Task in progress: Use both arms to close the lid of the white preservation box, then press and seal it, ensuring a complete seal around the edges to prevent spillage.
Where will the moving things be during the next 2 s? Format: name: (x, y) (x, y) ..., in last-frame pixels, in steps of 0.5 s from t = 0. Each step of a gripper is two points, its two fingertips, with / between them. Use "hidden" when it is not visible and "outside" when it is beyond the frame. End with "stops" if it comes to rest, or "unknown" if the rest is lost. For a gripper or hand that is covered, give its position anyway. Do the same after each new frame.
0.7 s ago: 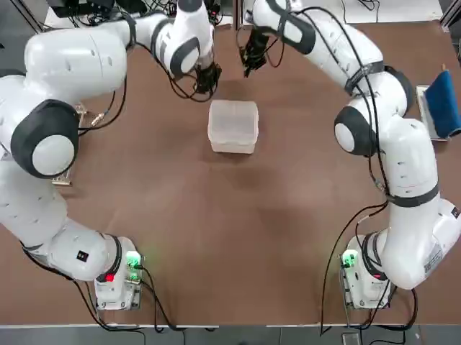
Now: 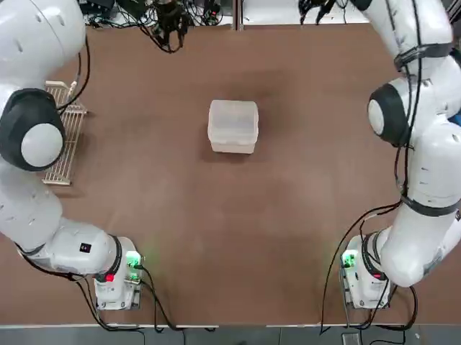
right gripper: (301, 24)/(318, 24) outside outside outside (393, 18)/(421, 20)

